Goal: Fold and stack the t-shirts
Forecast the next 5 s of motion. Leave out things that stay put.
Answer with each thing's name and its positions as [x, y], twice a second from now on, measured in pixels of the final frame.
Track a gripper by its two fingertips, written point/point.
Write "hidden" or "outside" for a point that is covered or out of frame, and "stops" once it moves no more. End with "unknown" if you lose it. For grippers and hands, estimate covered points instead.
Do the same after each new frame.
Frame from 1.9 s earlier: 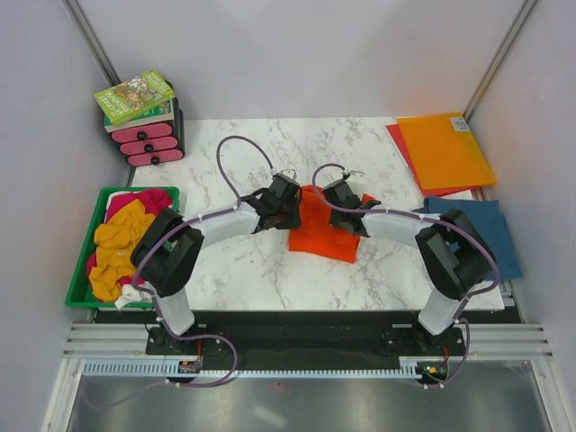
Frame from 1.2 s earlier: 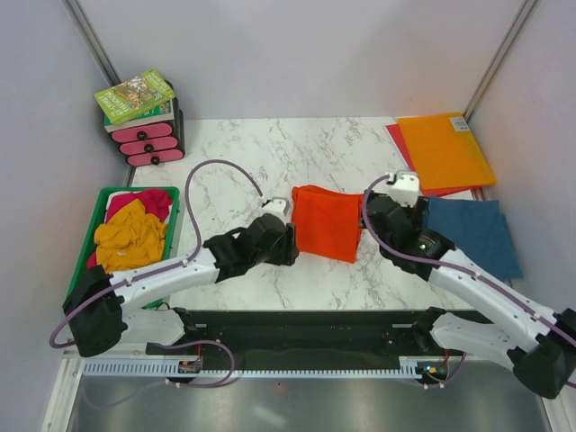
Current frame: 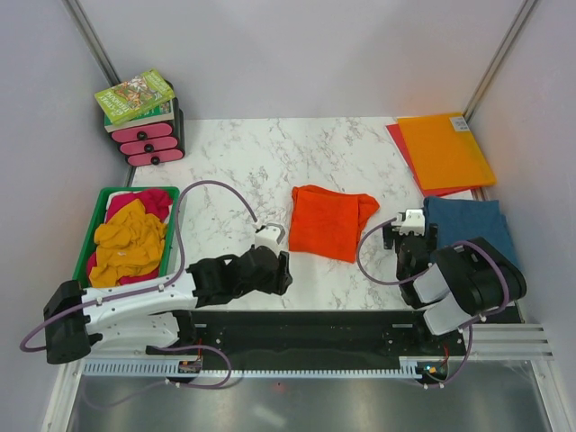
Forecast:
orange t-shirt: [328, 221] [328, 221] [328, 221] [328, 221] [328, 221] [328, 221] [328, 221] [336, 220] [338, 220] [338, 220] [346, 223]
robot's left gripper: [276, 274]/[291, 279] [279, 280]/[294, 285] [294, 265]/[310, 270] [297, 239]/[315, 242] [290, 217]/[306, 218] [302, 222]/[317, 223] [305, 228]/[316, 228] [316, 229]/[322, 227] [318, 230]/[325, 229] [318, 231]/[325, 229] [318, 233]/[332, 231]
robot's right gripper: [394, 228]/[424, 228] [396, 204]/[426, 207] [396, 204]/[426, 208] [393, 203]/[422, 205] [368, 153]/[396, 144] [368, 204]/[395, 195] [364, 215]/[387, 210] [357, 225]/[379, 223] [353, 221]/[372, 221] [351, 222]/[363, 222] [363, 230]/[363, 230]

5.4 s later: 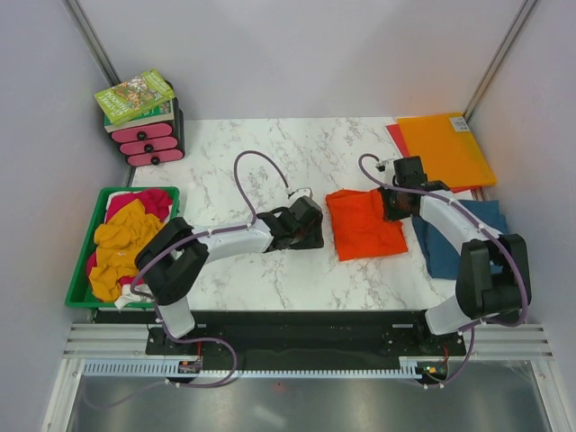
orange t-shirt: [365, 224] [391, 221] [417, 218] [441, 216] [449, 221] [458, 224] [460, 224] [440, 210] [435, 214] [434, 220] [442, 232]
robot's left gripper: [307, 243]/[323, 242] [299, 255]/[315, 255] [302, 264]/[318, 265] [304, 268]/[320, 270] [306, 274]/[322, 277] [310, 277]/[326, 281] [314, 278]/[330, 281] [317, 279]/[333, 282] [312, 281]/[328, 285] stops
robot's right gripper: [387, 217]/[387, 217] [408, 198]/[408, 198] [445, 198]/[445, 198] [462, 203]/[462, 203] [477, 208]/[477, 208] [487, 232]/[487, 232] [491, 226]/[491, 226] [453, 201]/[453, 201] [436, 187]/[436, 187] [445, 205]/[445, 205] [457, 221]/[457, 221]

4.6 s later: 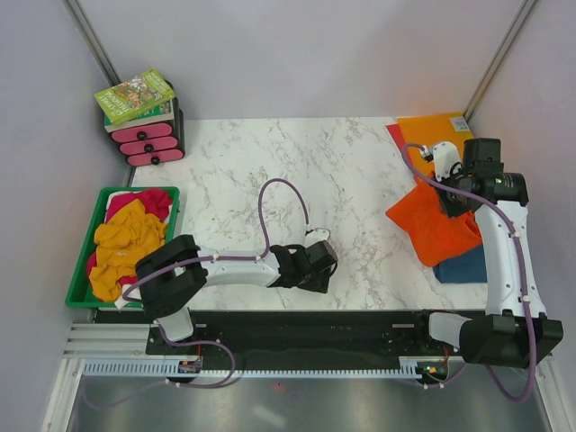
orange t-shirt: [434, 221] [443, 234] [451, 239] [463, 241] stops
robot's right gripper: [445, 208]/[445, 208] [463, 224]/[463, 224] [481, 229]/[481, 229] [497, 245]/[497, 245] [495, 238]/[495, 238] [489, 230]/[500, 231] [490, 213]/[490, 213] [455, 254]/[455, 254] [467, 241]/[467, 241] [441, 220]/[441, 220] [438, 208]/[443, 208]

